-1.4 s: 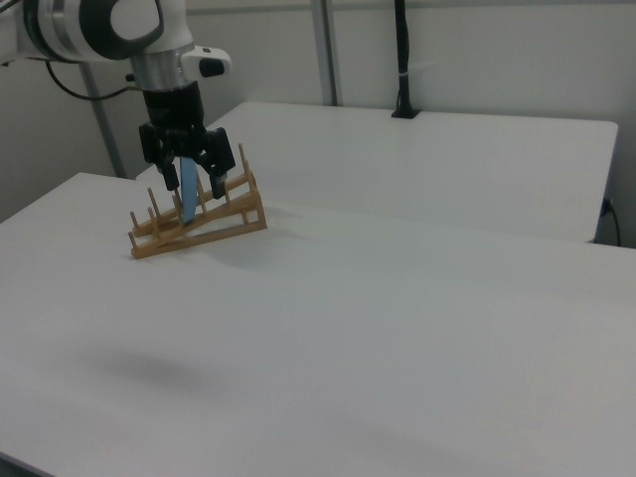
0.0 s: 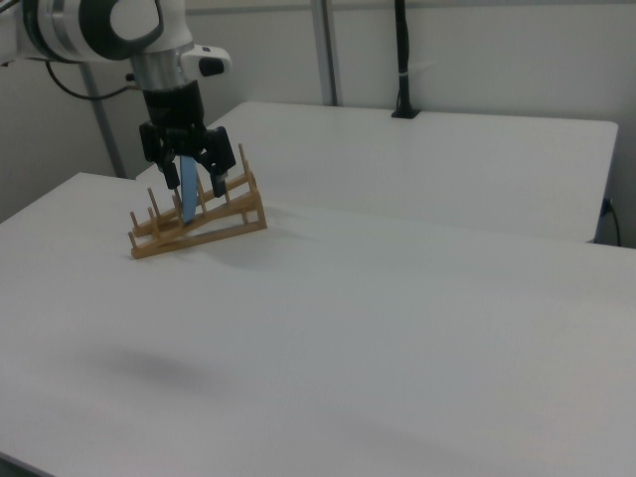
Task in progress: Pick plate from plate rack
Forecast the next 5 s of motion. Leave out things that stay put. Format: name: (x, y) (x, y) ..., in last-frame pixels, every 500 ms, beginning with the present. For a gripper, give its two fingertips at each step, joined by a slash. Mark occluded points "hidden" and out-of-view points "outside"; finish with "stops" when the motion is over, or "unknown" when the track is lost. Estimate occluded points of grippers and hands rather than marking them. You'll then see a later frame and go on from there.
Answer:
blue plate: (189, 179) (189, 179) (189, 179) (189, 179) (189, 179) (189, 179) (189, 179) (189, 179) (189, 176) (189, 173) (188, 164)
gripper: (221, 194)/(178, 187) (219, 177)/(177, 172) (205, 157)/(168, 150) (197, 146)/(166, 138) (190, 151)/(164, 146) (190, 167)/(170, 165) (192, 178)/(179, 176) (192, 177)/(182, 176) (193, 175)/(187, 175) (192, 172)/(190, 172) (191, 167)/(190, 167)

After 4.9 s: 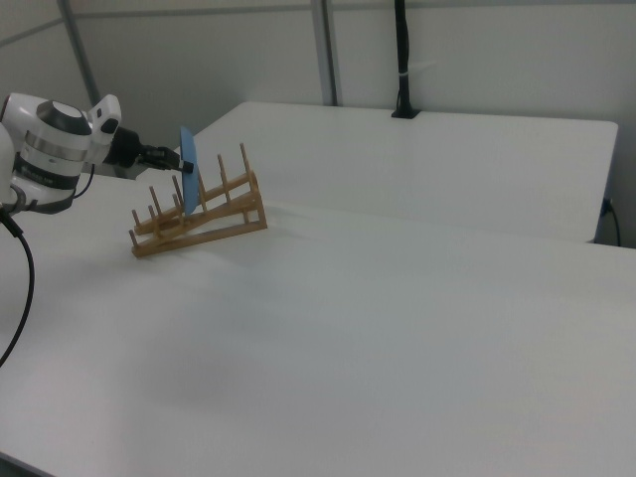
blue plate: (189, 171) (184, 143) (179, 115) (185, 121) (194, 163) (182, 236) (170, 308) (166, 350) (171, 352) (176, 354) (179, 356)
gripper: (192, 169)/(191, 169) (187, 150)/(186, 150) (175, 111)/(174, 111) (198, 117)/(196, 117) (218, 168)/(216, 167) (217, 237)/(213, 237) (220, 308)/(217, 308) (232, 338)/(228, 338) (258, 321)/(227, 321) (260, 249)/(213, 249) (220, 196)/(178, 193)

